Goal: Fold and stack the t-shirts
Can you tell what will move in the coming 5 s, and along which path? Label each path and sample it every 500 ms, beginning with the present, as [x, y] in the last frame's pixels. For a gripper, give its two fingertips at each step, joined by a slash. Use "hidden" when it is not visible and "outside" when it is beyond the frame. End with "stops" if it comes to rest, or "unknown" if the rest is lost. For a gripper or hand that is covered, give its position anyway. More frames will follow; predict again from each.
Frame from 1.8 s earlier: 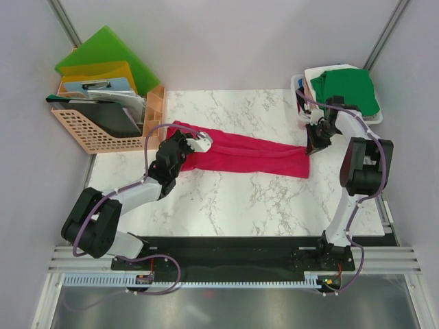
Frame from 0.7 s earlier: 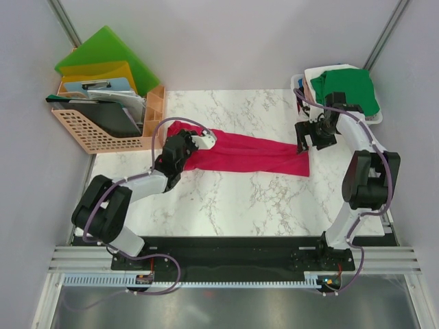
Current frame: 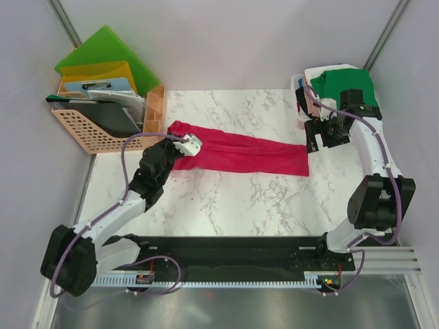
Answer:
red t-shirt: [235, 152] [233, 153] [231, 154] [231, 154] [231, 154] [231, 154] [231, 154] [229, 155] [227, 161] [230, 165] [231, 165]
robot's left gripper: [173, 132]/[173, 132] [166, 150]/[166, 150] [167, 152]/[167, 152] [166, 153]/[166, 153] [166, 154]/[166, 154] [168, 157]/[168, 157] [169, 158]/[169, 158] [166, 163]/[166, 163] [164, 169]/[164, 169] [169, 167]/[169, 167] [181, 149]/[181, 149]
robot's right gripper: [306, 151]/[326, 146] [299, 148]/[315, 146] [285, 141]/[298, 140] [287, 144]/[298, 143] [289, 153]/[299, 151] [290, 152]/[298, 151] [291, 151]/[291, 151] [301, 152]/[301, 152] [303, 175]/[303, 175] [299, 184]/[299, 184] [307, 183]/[307, 183]

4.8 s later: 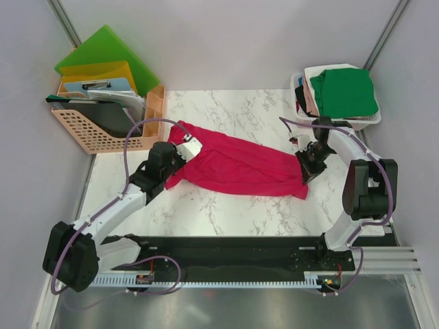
robot's left gripper: [177, 154]/[177, 154] [185, 145]/[185, 145] [185, 138]/[185, 138] [182, 142]/[182, 142] [173, 139]/[173, 139] [183, 136]/[183, 136] [184, 133]/[190, 139] [167, 133]/[180, 144] [178, 170]/[188, 179] [183, 172]/[183, 172] [175, 164]/[181, 169]

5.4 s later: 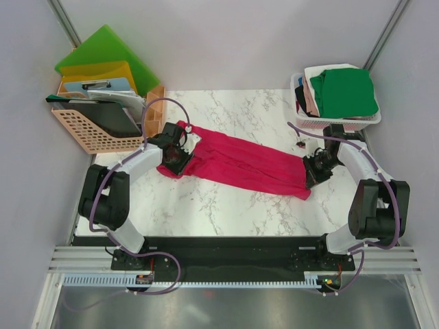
robot's left gripper: [176, 168]/[182, 173] [179, 169]/[185, 174] [183, 174]/[183, 174] [176, 168]/[176, 168] [165, 157]/[165, 157] [165, 148]/[165, 148] [165, 137]/[167, 138] [163, 137]/[173, 144] [156, 142]/[166, 148] [136, 131]/[152, 137] [129, 136]/[147, 142]
robot's right gripper: [306, 187]/[306, 187] [306, 187]/[306, 187] [306, 187]/[306, 187] [306, 187]/[306, 187] [305, 187]/[305, 187] [305, 188]/[305, 188] [302, 190]/[306, 188] [300, 190]/[308, 187] [300, 189]/[308, 186] [287, 186]/[297, 180] [280, 177]/[289, 172]

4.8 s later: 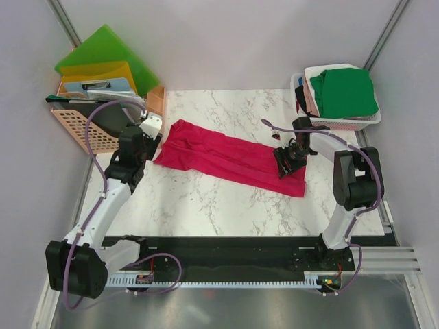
red t-shirt: [230, 159] [240, 159] [250, 159] stops
robot's left gripper: [131, 137]/[148, 143] [130, 136]/[147, 143] [132, 138]/[149, 145] [142, 145]/[158, 153] [178, 155]/[189, 165] [186, 145]/[196, 154] [191, 149]/[192, 149] [187, 145]/[195, 152] [190, 140]/[198, 147] [196, 153]/[199, 157] [195, 159]/[195, 159]
robot's right gripper: [279, 177]/[289, 173] [292, 175]/[302, 172] [304, 173]/[314, 171] [305, 162]/[318, 158] [310, 165]/[329, 159] [309, 165]/[329, 160] [309, 165]/[328, 160] [308, 167]/[328, 161] stops

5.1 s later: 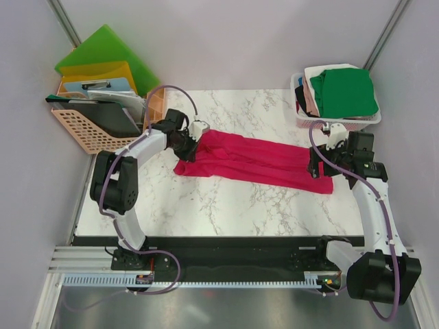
robot's left gripper: [195, 161]/[195, 161] [191, 169]/[199, 175] [191, 143]/[200, 151] [194, 141]/[203, 148] [196, 145]/[203, 150] [203, 151]/[203, 151] [200, 153]/[200, 153] [197, 149]/[203, 155] [200, 148]/[207, 153] [202, 152]/[202, 152] [197, 151]/[197, 151]

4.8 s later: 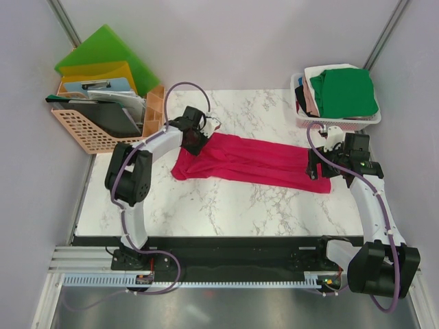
red t-shirt: [250, 161] [246, 162] [242, 162] [241, 162] [238, 162] [235, 162] stops
robot's left gripper: [199, 153]/[199, 153] [194, 151]/[194, 151] [188, 145]/[188, 145] [187, 147]/[187, 147] [184, 137]/[184, 137] [181, 146]/[181, 146] [182, 144]/[182, 144] [181, 131]/[192, 141] [169, 126]/[183, 136] [176, 165]/[188, 174] [160, 166]/[175, 172]
robot's right gripper: [306, 171]/[325, 166] [306, 171]/[325, 166] [306, 171]/[324, 166] [305, 180]/[316, 178] [304, 179]/[314, 177] [302, 179]/[315, 177] [301, 179]/[314, 176] stops

